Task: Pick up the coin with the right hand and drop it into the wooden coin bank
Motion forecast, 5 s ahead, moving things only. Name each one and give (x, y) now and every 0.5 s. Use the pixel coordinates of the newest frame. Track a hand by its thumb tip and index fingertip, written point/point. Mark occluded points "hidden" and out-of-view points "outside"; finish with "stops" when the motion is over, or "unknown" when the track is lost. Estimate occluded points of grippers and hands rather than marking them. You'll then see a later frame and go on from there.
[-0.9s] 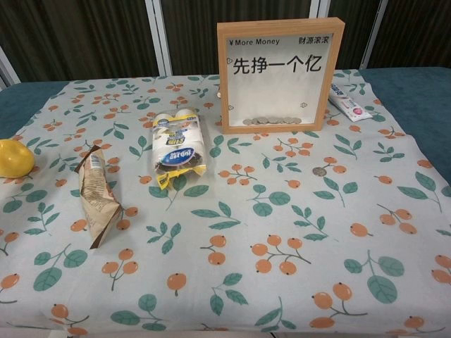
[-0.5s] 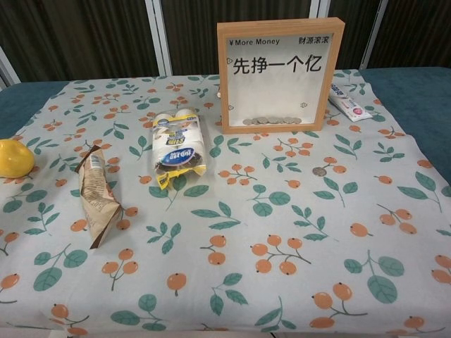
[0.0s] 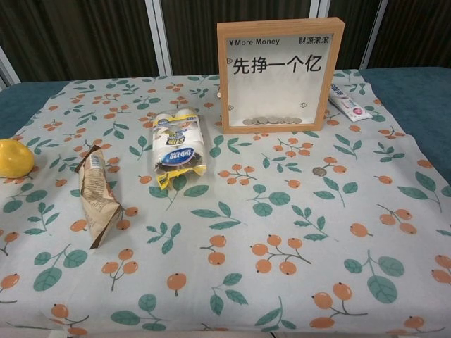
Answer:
right robot hand: outside (417, 160)/(387, 87) (375, 173)/(348, 125) (354, 183)/(331, 143) (341, 186)/(327, 160) (335, 180)/(323, 161) (332, 180)/(320, 164) (328, 181)/(318, 167) (326, 179)/(317, 171) (325, 175)/(319, 171) (323, 172)/(319, 169)

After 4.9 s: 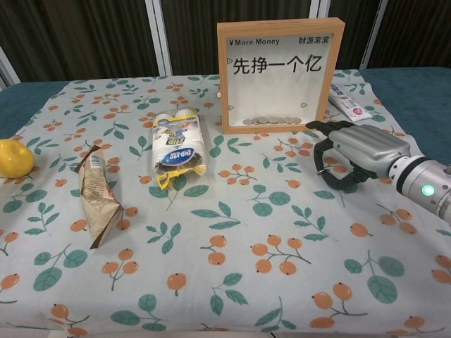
silver coin: (322, 170) (321, 170) (321, 169) (322, 167) (323, 133) (323, 72) hidden hidden (288, 9) (284, 15) (270, 94)
right robot hand: (323, 173)/(320, 170) (323, 171)/(316, 166) (322, 170)/(315, 164) (323, 167)/(320, 164) (324, 133)/(322, 129) (326, 71)/(323, 66) outside outside (291, 13)/(287, 6) (287, 19)/(282, 12) (288, 20)/(285, 8)

